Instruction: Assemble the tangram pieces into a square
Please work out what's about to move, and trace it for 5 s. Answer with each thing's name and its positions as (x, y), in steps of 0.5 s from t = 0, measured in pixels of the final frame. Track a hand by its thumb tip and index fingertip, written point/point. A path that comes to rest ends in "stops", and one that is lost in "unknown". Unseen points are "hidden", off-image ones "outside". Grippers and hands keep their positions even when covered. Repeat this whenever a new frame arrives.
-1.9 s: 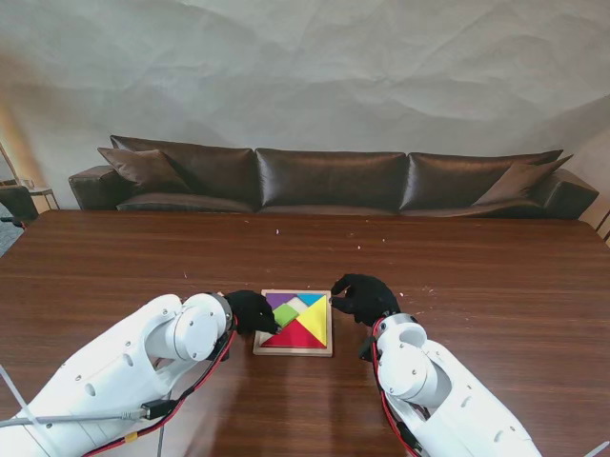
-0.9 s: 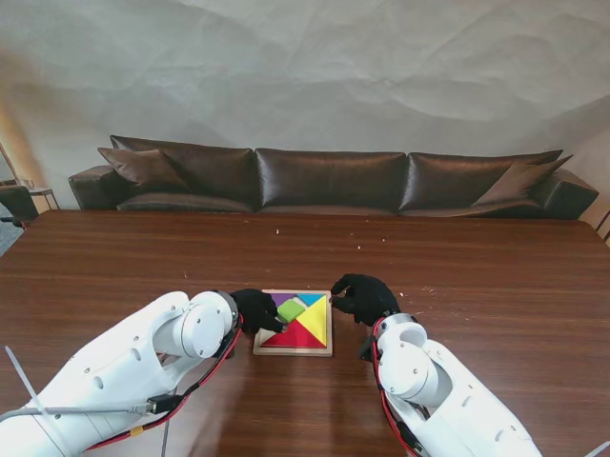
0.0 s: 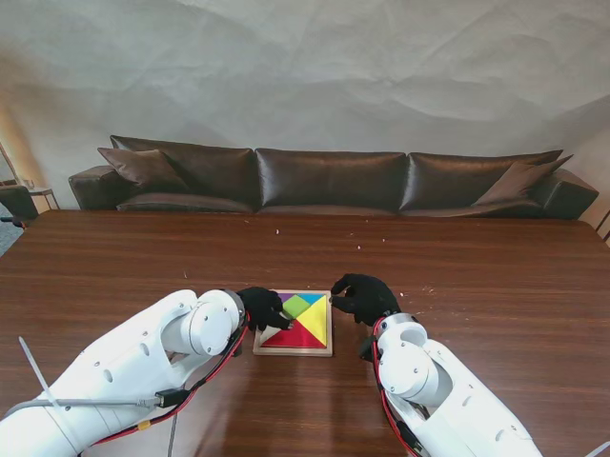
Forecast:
left black-gloved robot hand: (291, 327)/(283, 309) (292, 323)/(284, 307) (295, 319)/(293, 305) (305, 323)/(306, 311) (306, 326)/(305, 313) (307, 329)/(304, 316) (305, 324)/(304, 311) (304, 328)/(304, 315) (302, 326)/(301, 313) (295, 330)/(292, 318) (291, 329)/(289, 318)

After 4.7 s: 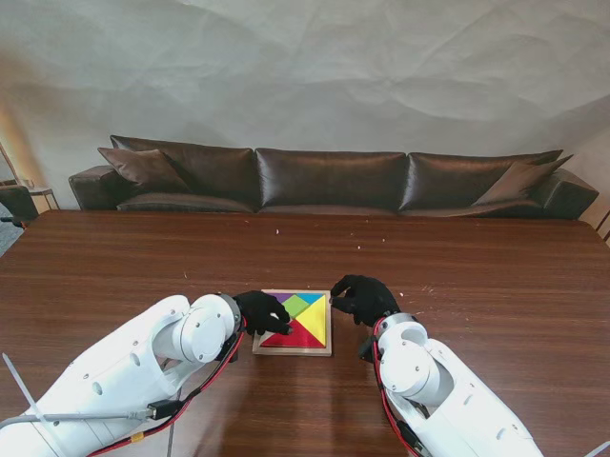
left black-gloved robot hand: (292, 331)/(289, 320) (291, 327)/(289, 317) (291, 322)/(289, 313) (294, 321)/(292, 313) (301, 323)/(300, 316) (304, 329)/(304, 322) (306, 330)/(307, 323) (304, 331)/(306, 323) (297, 328)/(297, 321) (297, 326)/(297, 318) (294, 321)/(295, 311)

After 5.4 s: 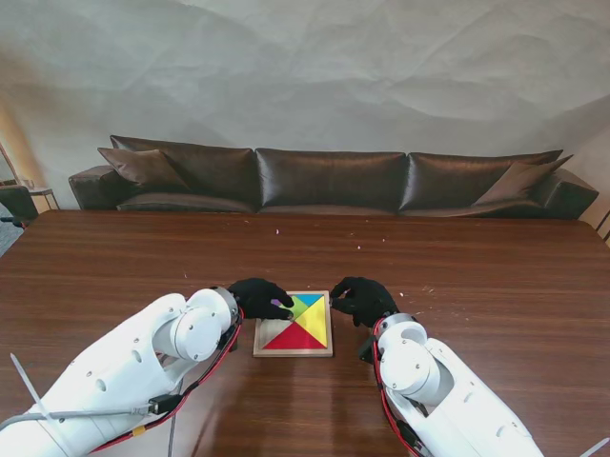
left black-gloved robot hand: (292, 316)/(293, 305) (265, 303)/(265, 293) (243, 297)/(241, 287) (220, 296)/(222, 280) (213, 304)/(222, 280) (213, 309)/(223, 285) (212, 311)/(222, 287) (213, 312)/(223, 289) (216, 311)/(225, 290) stops

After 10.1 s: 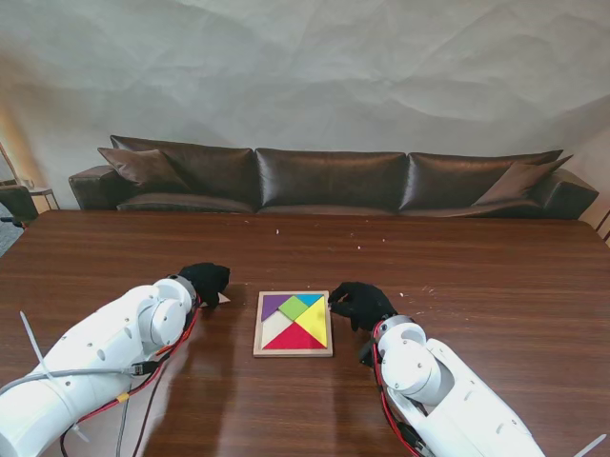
small tan triangle piece: (215, 300) (215, 301) (217, 302) (218, 303) (217, 304) (214, 306) (218, 304) (221, 302) (235, 303) hidden hidden
left black-gloved robot hand: (214, 306)/(224, 289) (214, 308)/(225, 290) (214, 309)/(225, 292) (215, 310)/(225, 294) (214, 312)/(224, 296) (212, 312)/(223, 297) (215, 312)/(227, 296) (219, 311)/(230, 295) (234, 312)/(245, 296) (255, 316)/(265, 300) (270, 321)/(278, 304)

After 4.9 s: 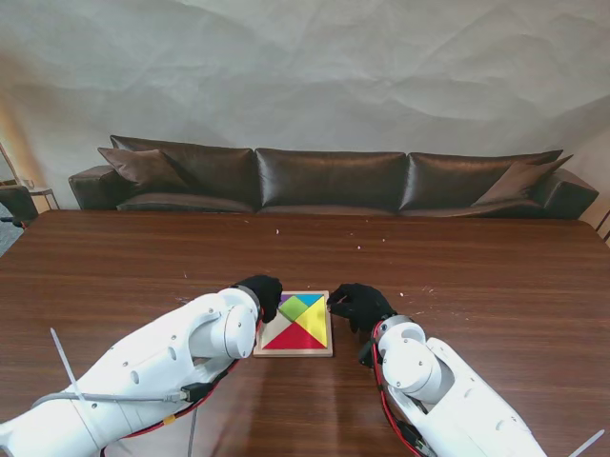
left black-gloved robot hand: (269, 321)/(277, 304) (276, 323)/(281, 306) (280, 326)/(281, 310) (284, 327)/(283, 311) (288, 326)/(286, 309) (291, 324)/(289, 308) (290, 327)/(286, 309) (284, 323)/(279, 308) (283, 327)/(278, 311) stops

